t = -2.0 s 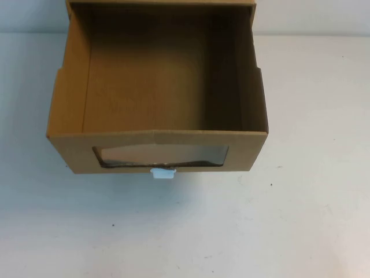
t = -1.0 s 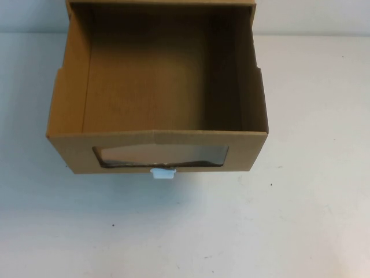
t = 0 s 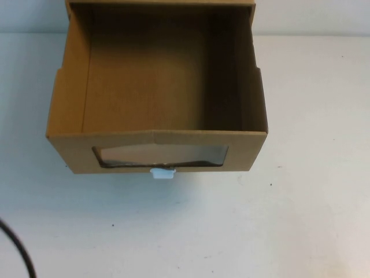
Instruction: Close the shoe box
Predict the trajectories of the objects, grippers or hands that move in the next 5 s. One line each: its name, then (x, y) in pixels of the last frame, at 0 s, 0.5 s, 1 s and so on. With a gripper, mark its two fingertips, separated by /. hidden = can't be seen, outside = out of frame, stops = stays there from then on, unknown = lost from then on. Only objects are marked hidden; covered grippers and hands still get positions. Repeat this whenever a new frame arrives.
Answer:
brown cardboard shoe box drawer: (158, 90) (158, 90) (158, 90) (158, 90) (158, 90) (158, 90) (158, 90) (158, 90) (156, 89) (151, 81) (157, 65)
robot's right gripper: outside outside outside outside outside outside (326, 149)/(326, 149) (171, 166)/(171, 166) (137, 142)/(137, 142) (115, 120)/(115, 119) (131, 83)/(131, 83)

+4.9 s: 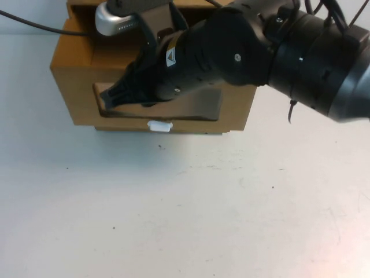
brown cardboard shoe box drawer: (157, 65) (159, 63) (159, 59) (160, 55) (160, 53) (161, 47) (161, 42) (162, 39) stops
robot's right gripper: (132, 86)/(132, 86) (132, 95)/(133, 95) (182, 66)/(182, 66) (184, 50)/(184, 50) (186, 59)/(186, 59) (189, 48)/(189, 48) (183, 34)/(183, 34) (175, 32)/(175, 32) (180, 39)/(180, 39) outside (358, 69)/(358, 69)

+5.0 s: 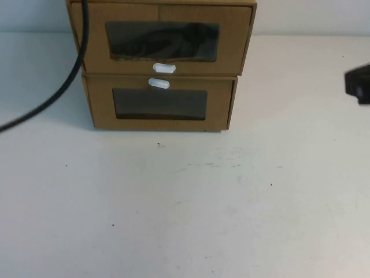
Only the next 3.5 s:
robot's right gripper: (358, 69)/(358, 69) outside outside outside outside outside outside outside

